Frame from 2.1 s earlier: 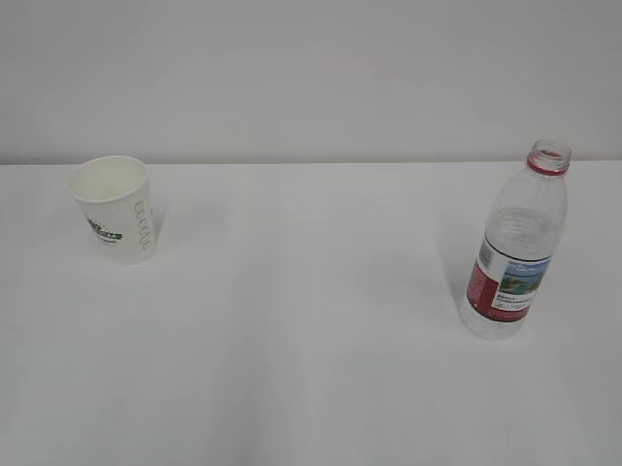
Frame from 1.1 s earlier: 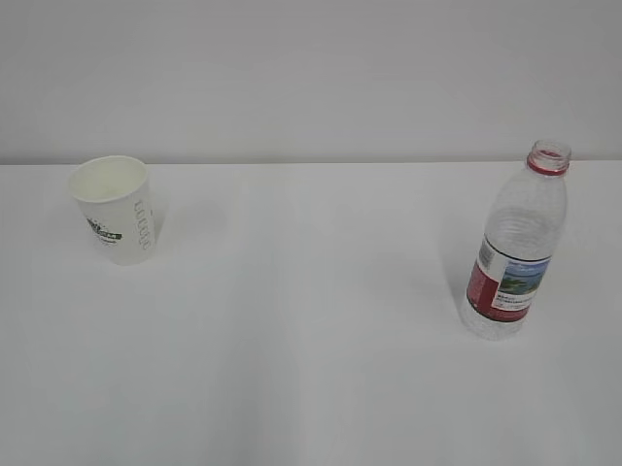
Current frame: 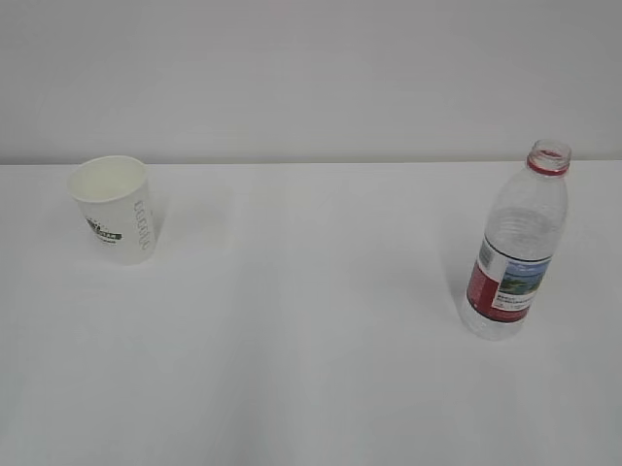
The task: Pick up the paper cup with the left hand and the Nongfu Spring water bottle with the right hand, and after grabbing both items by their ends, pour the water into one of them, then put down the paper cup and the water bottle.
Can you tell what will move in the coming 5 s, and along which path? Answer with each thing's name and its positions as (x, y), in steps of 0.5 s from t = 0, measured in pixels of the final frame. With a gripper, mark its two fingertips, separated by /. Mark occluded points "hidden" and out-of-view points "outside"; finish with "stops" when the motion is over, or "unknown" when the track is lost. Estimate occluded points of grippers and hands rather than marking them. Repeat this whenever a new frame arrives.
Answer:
robot's left gripper: outside outside outside outside outside outside outside outside outside outside/(24, 28) (11, 27)/(59, 25)

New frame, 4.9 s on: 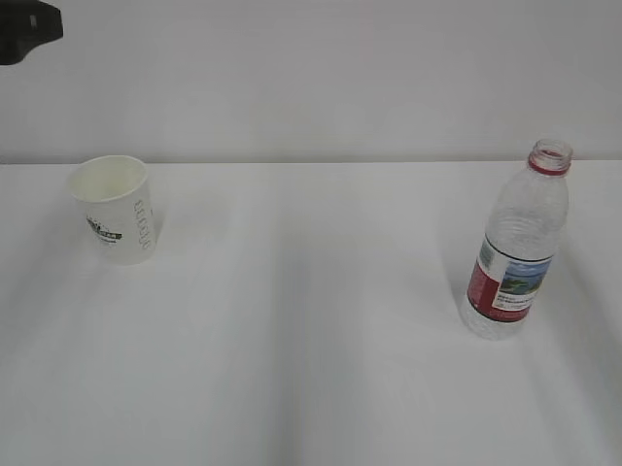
robot's left gripper: (4, 20)/(52, 18) (20, 95)/(68, 97) (16, 106)/(64, 108) (34, 132)/(80, 135) (76, 165)/(120, 171) (62, 207)/(106, 211) (59, 233)/(103, 238) (65, 244)/(108, 249) (81, 233)/(123, 242) (98, 231)/(138, 244) (104, 247)/(143, 261)
robot's right gripper: outside (587, 6)/outside (561, 96)/outside (551, 164)/(614, 148) (551, 219)/(612, 203) (549, 264)/(607, 256) (535, 297)/(590, 291) (506, 341)/(557, 333) (514, 326)/(567, 321) (491, 298)/(550, 293) (480, 283)/(538, 278)

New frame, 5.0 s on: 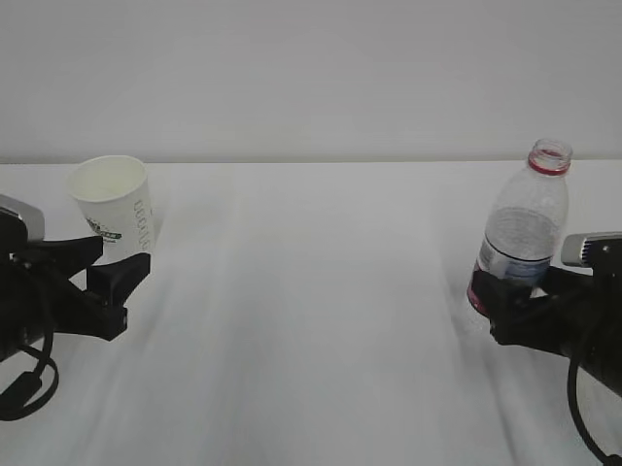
clear water bottle with red label: (516, 243) (514, 241) (513, 241) (516, 239) (516, 239) (515, 241) (525, 237) (530, 234) stops
robot's left gripper: (104, 247)/(143, 261) (105, 250)/(144, 264) (105, 250)/(144, 263) (115, 242)/(153, 257) (115, 236)/(153, 252) (101, 233)/(141, 245) (75, 245)/(129, 254) (73, 279)/(132, 287) (88, 266)/(145, 272) (83, 261)/(141, 263) (99, 253)/(154, 254)
robot's right gripper: (480, 283)/(538, 278) (467, 267)/(523, 262) (463, 257)/(518, 252) (469, 256)/(512, 252) (470, 256)/(511, 252) (470, 259)/(512, 252) (482, 254)/(526, 247) stops

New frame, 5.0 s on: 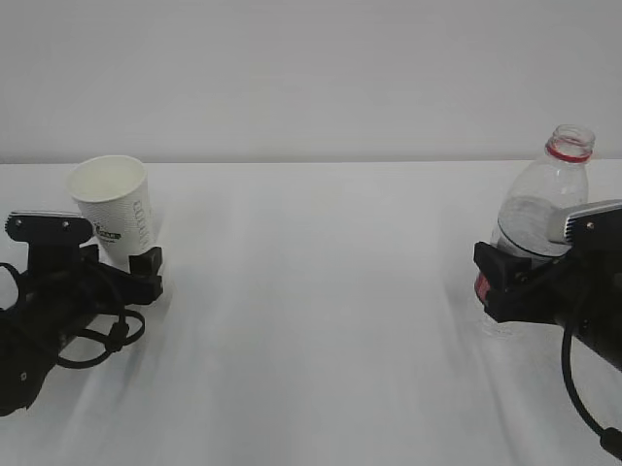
white paper cup: (116, 209) (119, 204) (113, 202) (111, 200) (111, 199) (112, 197) (114, 194) (127, 181) (176, 171) (247, 194) (320, 224)
clear water bottle with red label: (530, 234) (529, 234) (529, 234) (529, 234) (529, 234) (529, 234) (529, 234) (529, 234) (533, 230) (545, 216) (555, 210)
robot's left gripper: (99, 253)/(154, 255) (104, 241)/(158, 240) (92, 233)/(146, 230) (97, 227)/(151, 224) (104, 224)/(157, 221) (105, 221)/(153, 218) (107, 221)/(151, 218) (121, 203)/(163, 203) (170, 179)/(207, 188) (245, 206)/(276, 222) (323, 254)/(351, 280)
robot's right gripper: (483, 253)/(527, 243) (483, 253)/(527, 243) (483, 253)/(527, 243) (483, 254)/(527, 243) (483, 254)/(527, 243) (483, 254)/(527, 243) (483, 254)/(527, 243) (482, 254)/(526, 243) (483, 252)/(527, 242) (494, 230)/(540, 220) (505, 231)/(553, 221)

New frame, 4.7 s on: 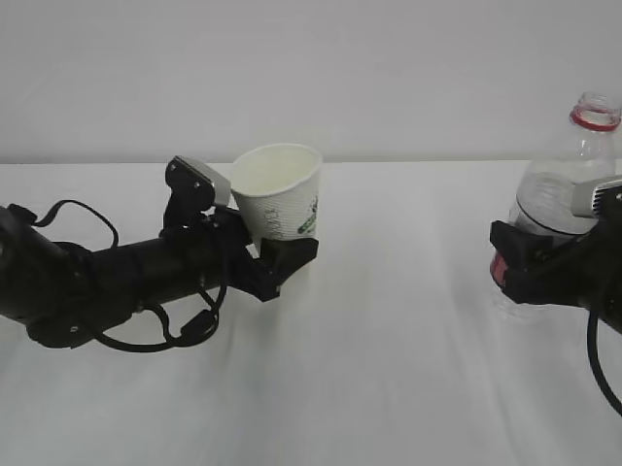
white paper cup: (278, 204) (352, 240) (375, 262) (385, 280) (395, 299) (401, 301) (405, 298) (408, 296) (410, 298) (414, 302) (422, 295)
clear water bottle with red label: (550, 210) (559, 210) (566, 208) (572, 205) (579, 203) (582, 198) (585, 193) (587, 190) stops
robot's left gripper: (278, 225)/(307, 244) (354, 268)/(381, 300) (380, 299)/(408, 336) (384, 316)/(409, 359) (382, 318)/(407, 361) (400, 333)/(426, 379) (397, 324)/(425, 367) (398, 318)/(427, 360) (399, 318)/(427, 360) (400, 325)/(428, 370) (410, 304)/(438, 348)
robot's right gripper: (499, 232)/(546, 222) (506, 236)/(554, 224) (509, 235)/(557, 222) (525, 234)/(575, 213) (529, 241)/(577, 212) (540, 223)/(589, 189) (542, 220)/(589, 182) (544, 210)/(592, 170) (544, 210)/(592, 170) (544, 205)/(594, 166) (547, 206)/(592, 160)

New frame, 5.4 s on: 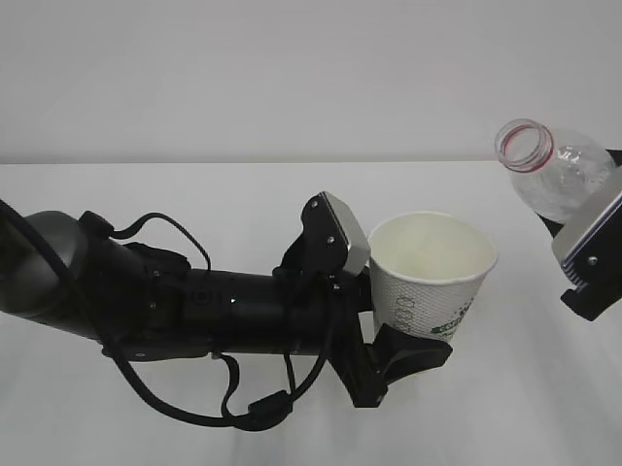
white paper cup: (430, 283) (434, 292) (434, 292) (434, 292) (434, 292) (434, 292) (434, 292) (436, 294) stops
clear water bottle with red label: (582, 188) (584, 184) (585, 182) (589, 175) (591, 171) (587, 173) stops
robot's left gripper: (412, 305)/(440, 349) (415, 312)/(441, 359) (416, 312)/(442, 358) (416, 312)/(442, 358) (416, 312)/(442, 358) (416, 312)/(443, 358) (416, 312)/(443, 358) (417, 314)/(443, 361) (420, 317)/(445, 366) stops
robot's right gripper: (548, 207)/(590, 159) (554, 196)/(595, 145) (557, 196)/(594, 144) (562, 188)/(597, 135) (571, 180)/(607, 126) (573, 178)/(605, 124) (575, 178)/(604, 123) (577, 177)/(603, 122) stops

